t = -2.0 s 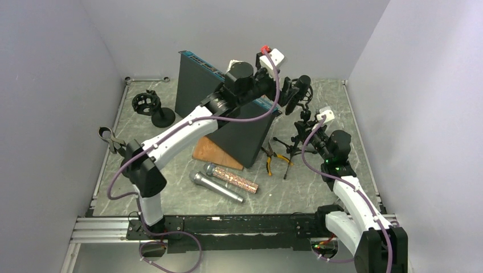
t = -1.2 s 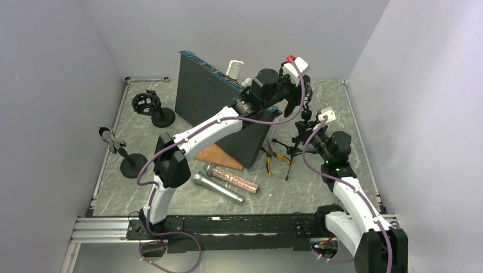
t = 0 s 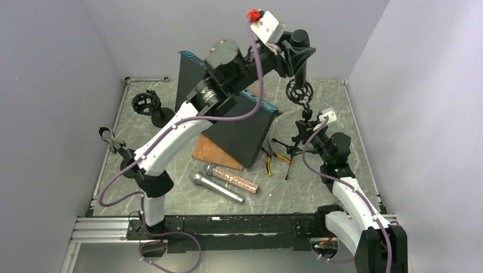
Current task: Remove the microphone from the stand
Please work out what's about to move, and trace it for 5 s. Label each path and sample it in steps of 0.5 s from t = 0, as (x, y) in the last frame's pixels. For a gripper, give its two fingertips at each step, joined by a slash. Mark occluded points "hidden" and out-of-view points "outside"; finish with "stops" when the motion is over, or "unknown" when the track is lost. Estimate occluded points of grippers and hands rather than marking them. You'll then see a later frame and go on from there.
black microphone: (300, 58) (233, 71) (199, 146) (190, 169) (184, 182) (186, 186) stops
robot's left gripper: (303, 36)/(314, 48) (234, 45)/(246, 57) (194, 127)/(205, 128) (178, 151)/(187, 146) (172, 171)/(181, 165) (174, 172)/(183, 166) (172, 172)/(187, 163) (171, 169)/(188, 159) (182, 149)/(201, 144) (247, 150)/(259, 164) (286, 142)/(295, 160)
robot's right gripper: (296, 121)/(298, 121) (295, 123)/(299, 122) (292, 128)/(299, 127) (292, 129)/(299, 127) (292, 129)/(299, 128) (290, 129)/(301, 127) (289, 131)/(306, 128) (290, 133)/(310, 133) (293, 128)/(311, 128) (295, 122)/(306, 121) (302, 123)/(303, 123)

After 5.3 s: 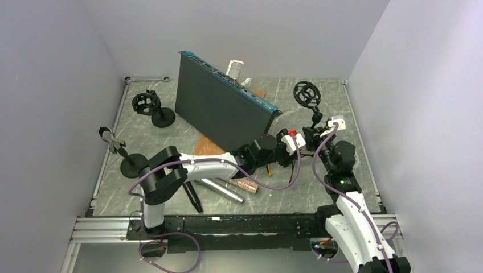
black tripod stand with shock mount: (306, 132) (308, 134) (308, 134) (308, 134) (308, 134) (308, 134) (308, 134) (309, 135) (311, 140) (311, 145) (308, 150)
robot's left gripper: (292, 141)/(299, 153) (298, 138)/(306, 146) (301, 144)/(308, 148) (297, 148)/(306, 154) (293, 148)/(302, 156) (300, 142)/(306, 147) (298, 143)/(306, 149) (300, 147)/(303, 149) (308, 152)/(311, 152) (309, 154)/(314, 153) (298, 142)/(308, 148)

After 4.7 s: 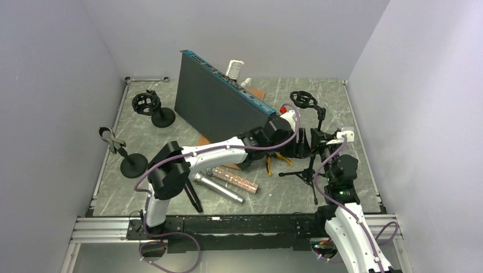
black tripod stand with shock mount: (312, 146) (308, 148) (312, 138) (318, 120) (317, 120) (317, 119) (317, 119) (314, 121) (312, 120) (314, 118) (314, 114)
robot's left gripper: (299, 151)/(312, 153) (303, 139)/(313, 147) (307, 134)/(317, 145) (310, 116)/(318, 124) (311, 117)/(320, 127) (311, 120)/(319, 130) (316, 123)/(319, 128) (309, 129)/(314, 130) (305, 129)/(308, 126) (298, 129)/(307, 117) (275, 126)/(287, 131)
robot's right gripper: (312, 128)/(313, 128) (308, 132)/(309, 132) (317, 118)/(318, 118) (326, 98)/(327, 99) (325, 98)/(327, 98) (324, 97)/(326, 97) (323, 97)/(325, 97) (319, 102)/(321, 101) (316, 104)/(317, 103) (319, 106)/(321, 106) (318, 99)/(320, 99)

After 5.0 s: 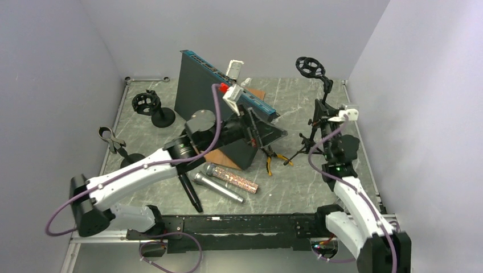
black tripod stand with shock mount: (314, 114) (309, 99) (308, 97) (307, 100) (306, 101) (305, 101) (305, 101) (305, 101) (304, 104) (303, 112) (303, 112)
robot's left gripper: (274, 126)/(286, 132) (203, 119)/(219, 136) (195, 123)/(215, 138) (200, 126)/(220, 141) (197, 129)/(216, 143) (198, 134)/(216, 149) (197, 135)/(215, 151) (198, 135)/(216, 151) (200, 135)/(218, 151) (201, 136)/(219, 152) (182, 129)/(204, 142)
robot's right gripper: (318, 99)/(320, 99) (310, 86)/(312, 86) (309, 79)/(311, 79) (299, 107)/(315, 108) (312, 97)/(333, 106) (309, 78)/(328, 82) (308, 84)/(323, 87) (310, 81)/(319, 83) (305, 92)/(314, 93) (300, 108)/(315, 109) (310, 94)/(332, 99)

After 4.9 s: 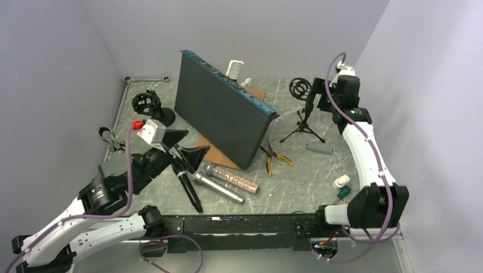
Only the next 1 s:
robot's left gripper: (189, 131)/(209, 145) (124, 113)/(153, 121) (100, 111)/(131, 117)
robot's right gripper: (308, 97)/(330, 102) (319, 87)/(343, 90) (337, 85)/(363, 91)

